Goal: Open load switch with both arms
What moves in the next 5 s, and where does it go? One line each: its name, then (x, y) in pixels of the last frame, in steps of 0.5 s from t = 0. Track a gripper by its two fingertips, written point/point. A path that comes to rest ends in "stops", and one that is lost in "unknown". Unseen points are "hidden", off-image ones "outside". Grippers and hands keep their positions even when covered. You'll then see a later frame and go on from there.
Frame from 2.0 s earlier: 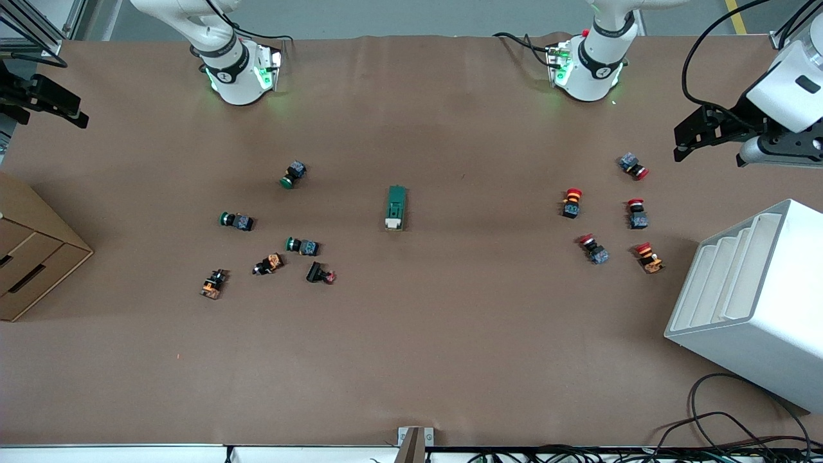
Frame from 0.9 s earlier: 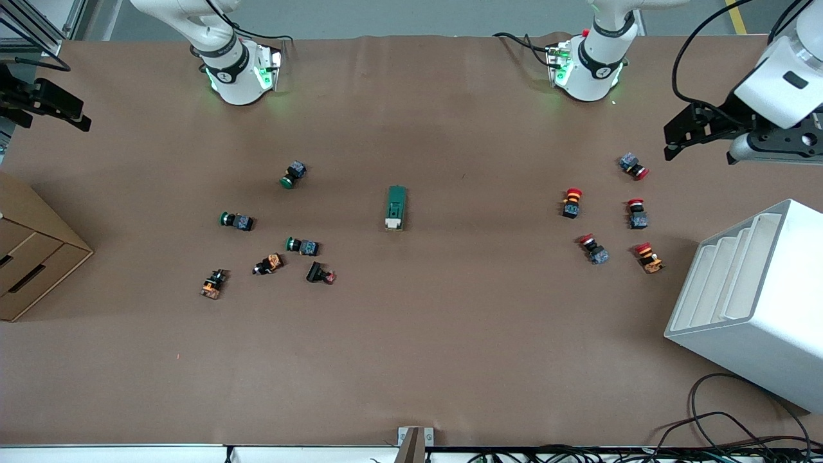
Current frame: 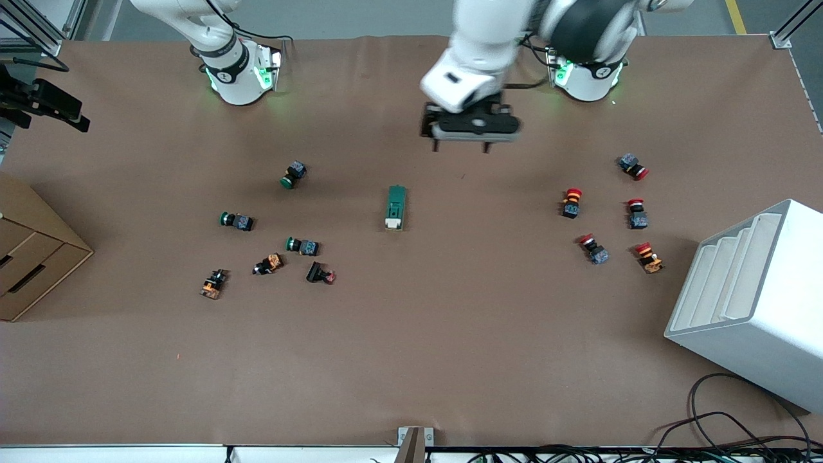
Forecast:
robot's left gripper: (437, 149)/(484, 150) (386, 150)/(425, 144) (371, 153)/(405, 146) (374, 162)/(405, 159) (380, 173)/(411, 172) (383, 182)/(413, 182) (381, 187)/(411, 187) stops
robot's right gripper: (34, 126)/(88, 129) (75, 172)/(123, 175) (143, 199)/(186, 211) (265, 203)/(293, 231) (343, 213)/(354, 247) (384, 210)/(390, 243) (390, 196)/(396, 228) (389, 183)/(397, 216) (390, 173)/(399, 205) (387, 163)/(396, 195) (384, 160)/(394, 191)

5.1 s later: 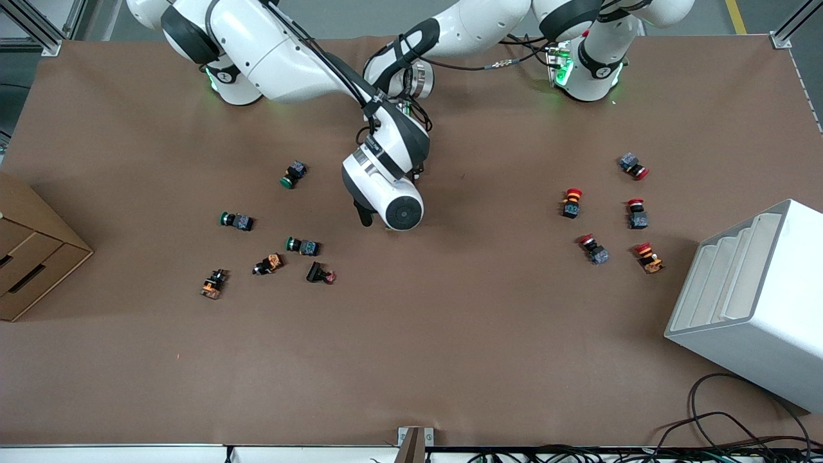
robot's left gripper: (382, 189)/(412, 188) (382, 189)/(412, 188) (382, 189)/(412, 188) (379, 189)/(409, 187) (360, 183)/(392, 176) (356, 188)/(392, 178) (368, 199)/(408, 188) (394, 209)/(439, 199) (425, 220)/(472, 211) (468, 238)/(516, 229) (511, 244)/(561, 235)
robot's right gripper: (384, 160)/(394, 191) (381, 168)/(392, 198) (322, 202)/(347, 229) (228, 227)/(267, 243) (147, 238)/(188, 242) (75, 223)/(119, 223) (72, 224)/(119, 223) (74, 223)/(123, 222) (79, 220)/(128, 219) (73, 219)/(122, 219) (62, 217)/(112, 216)

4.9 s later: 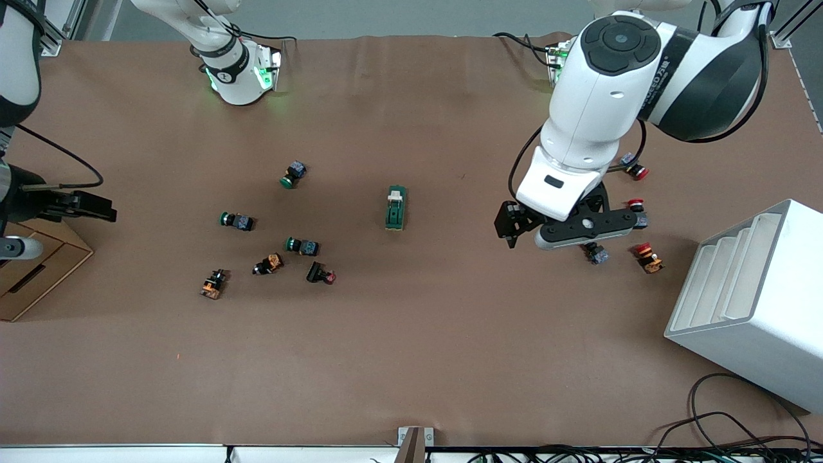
robot's left gripper: (511, 244)/(561, 235) (537, 249)/(591, 245) (563, 247)/(615, 243) (627, 233)/(684, 234) (665, 202)/(726, 206) (699, 181)/(763, 184) (710, 157)/(774, 160) (724, 156)/(787, 160) (724, 157)/(787, 159) (722, 160)/(783, 162) (700, 148)/(758, 152)
robot's right gripper: (65, 217)/(115, 217) (57, 215)/(108, 215) (68, 207)/(117, 206) (63, 185)/(112, 185) (67, 164)/(117, 162) (60, 152)/(112, 150) (40, 134)/(93, 133) (45, 137)/(98, 135) stops

